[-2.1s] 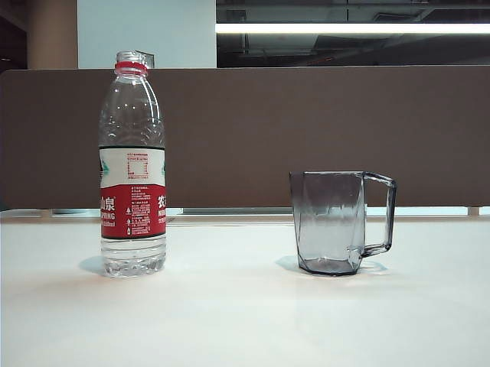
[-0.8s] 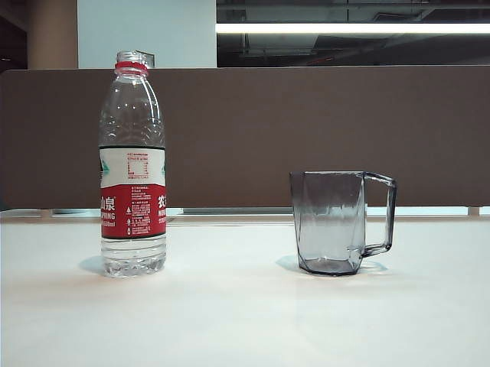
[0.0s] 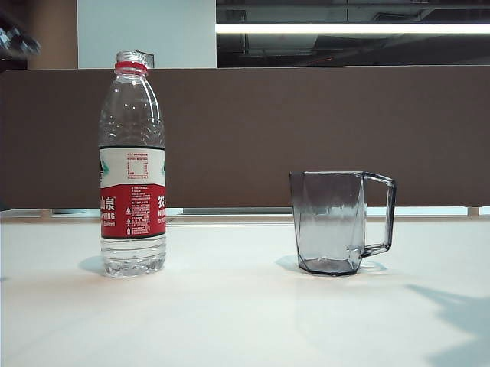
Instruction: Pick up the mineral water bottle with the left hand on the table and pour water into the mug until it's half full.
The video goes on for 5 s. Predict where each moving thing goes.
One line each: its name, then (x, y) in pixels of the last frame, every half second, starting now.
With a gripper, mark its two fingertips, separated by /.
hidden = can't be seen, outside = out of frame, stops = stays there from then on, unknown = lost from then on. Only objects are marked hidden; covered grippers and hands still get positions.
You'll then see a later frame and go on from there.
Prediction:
clear water bottle with red label: (132, 168) (132, 168) (132, 168) (132, 168) (133, 168) (134, 168) (131, 168) (131, 168) (131, 168) (139, 169) (171, 165)
robot's left gripper: (28, 48)/(31, 47) (48, 109)/(102, 84) (91, 157)/(141, 144) (113, 166)/(160, 154) (140, 173)/(186, 162) (140, 186)/(184, 174) (132, 176)/(176, 164) (139, 181)/(183, 169) (144, 181)/(176, 173) (149, 180)/(169, 175) (192, 180)/(211, 173)
robot's right gripper: outside outside (451, 9)/(451, 9) (453, 15)/(453, 15) stops

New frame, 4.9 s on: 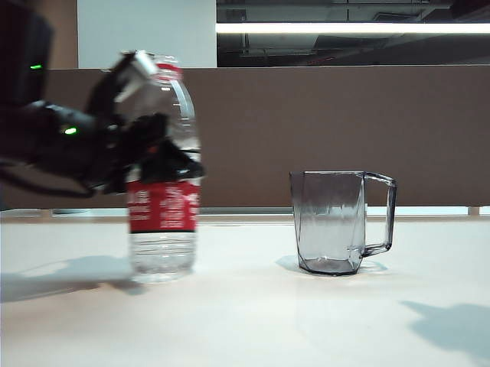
clear water bottle with red label: (163, 171) (224, 130) (239, 151) (251, 150) (250, 153) (252, 148) (247, 153) (247, 153) (243, 154) (237, 156) (235, 155)
robot's left gripper: (182, 180)/(201, 174) (232, 144)/(253, 146) (249, 164)/(268, 170) (263, 159)/(281, 171) (256, 165)/(272, 180) (259, 154)/(271, 172) (251, 157)/(261, 177) (253, 156)/(259, 178) (248, 158)/(251, 181) (241, 158)/(242, 181) (237, 156)/(236, 180)

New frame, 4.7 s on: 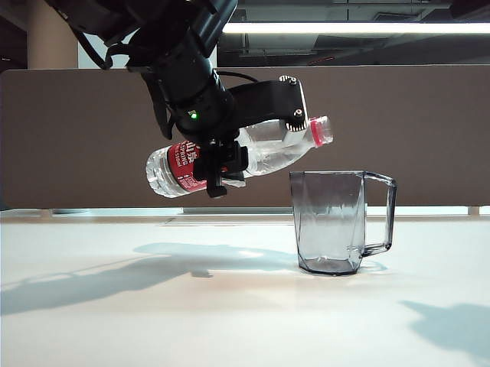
robot's left gripper: (240, 157)/(241, 181) (237, 155)/(236, 179) (237, 155)/(235, 179) (235, 154)/(231, 179) stops

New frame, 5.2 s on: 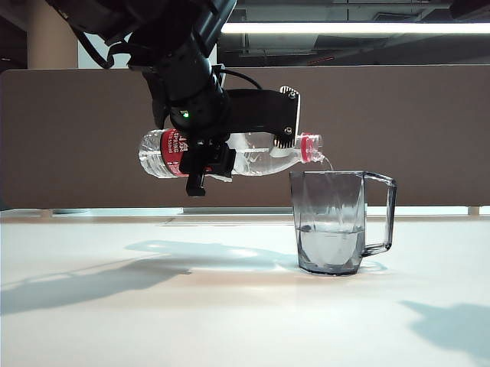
clear water bottle with red label: (227, 153) (227, 153) (228, 153) (225, 156) (198, 140) (172, 135) (136, 146) (110, 157) (106, 158) (112, 165) (114, 168)
robot's left gripper: (233, 152)/(228, 177) (233, 152)/(229, 177) (232, 152)/(230, 177) (232, 166)/(237, 188) (201, 148)/(218, 157) (190, 148)/(209, 149) (151, 154)/(171, 154) (123, 162)/(145, 162) (121, 172)/(143, 172) (127, 177)/(149, 176) (120, 170)/(169, 164)

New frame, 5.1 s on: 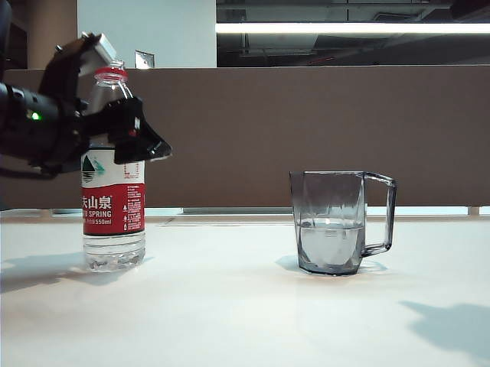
robot's left gripper: (119, 161)/(168, 154) (103, 165)/(151, 164) (74, 162)/(126, 164) (50, 133)/(87, 132) (22, 72)/(25, 71) outside outside outside outside outside outside

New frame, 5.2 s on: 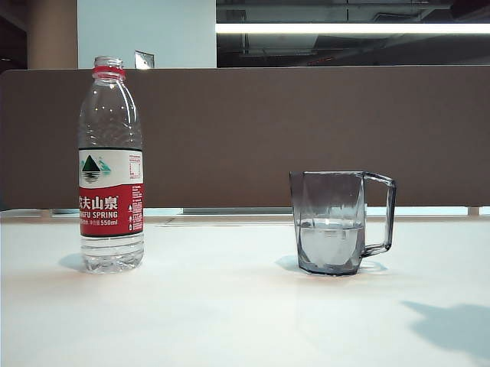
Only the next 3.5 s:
robot's right gripper: (455, 19)/(455, 19) outside outside outside outside stops

